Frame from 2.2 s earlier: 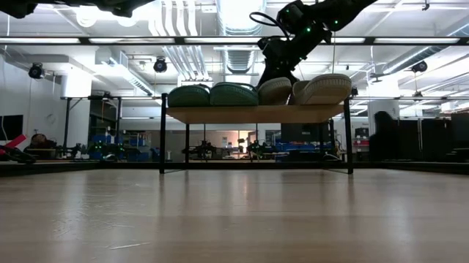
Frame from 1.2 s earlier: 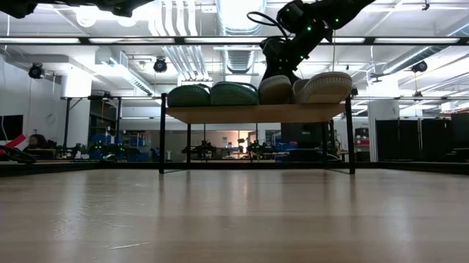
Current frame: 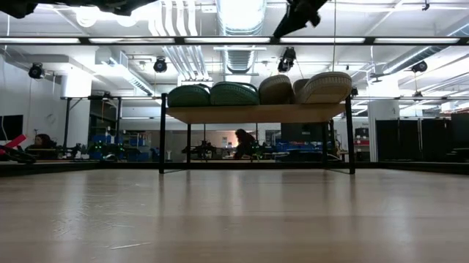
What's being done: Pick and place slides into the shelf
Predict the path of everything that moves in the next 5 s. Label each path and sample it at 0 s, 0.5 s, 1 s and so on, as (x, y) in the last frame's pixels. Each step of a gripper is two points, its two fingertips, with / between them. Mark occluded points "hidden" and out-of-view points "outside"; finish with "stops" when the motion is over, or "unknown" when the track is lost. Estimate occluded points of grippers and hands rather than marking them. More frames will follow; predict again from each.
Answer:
robot's right gripper: (273, 38)/(273, 37) (276, 56)/(276, 55) (281, 73)/(281, 73) (279, 93)/(279, 93) (279, 95)/(279, 95) (281, 95)/(281, 95) (279, 83)/(279, 83) (283, 84)/(283, 84) (280, 97)/(280, 97) (281, 98)/(281, 98) (269, 77)/(269, 78)

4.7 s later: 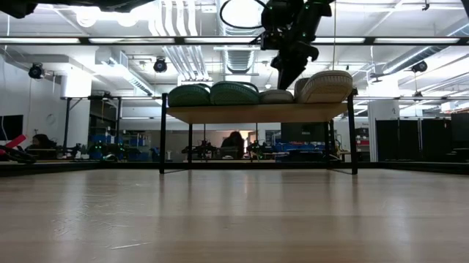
robot's left gripper: outside outside outside outside outside outside outside outside (171, 3)/(170, 3) (161, 39)/(161, 39) (136, 55)/(136, 55)
robot's right gripper: (279, 95)/(279, 95) (254, 45)/(254, 46) outside outside (305, 42)/(305, 42) (346, 44)/(346, 44) (372, 53)/(372, 53) (373, 64)/(373, 64) (368, 69)/(368, 69) (367, 72)/(367, 72) (367, 78)/(367, 78)

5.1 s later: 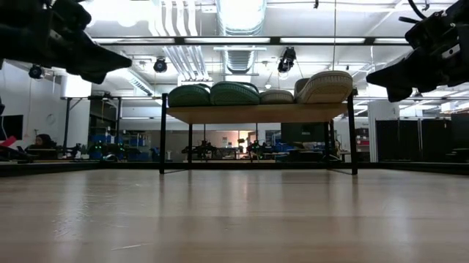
robot's left gripper: (131, 57)/(131, 57) (116, 66)/(116, 66) (117, 69)/(117, 69) stops
robot's right gripper: (367, 79)/(367, 79) (366, 80)/(366, 80) (366, 90)/(366, 90) (367, 72)/(367, 72) (368, 75)/(368, 75) stops

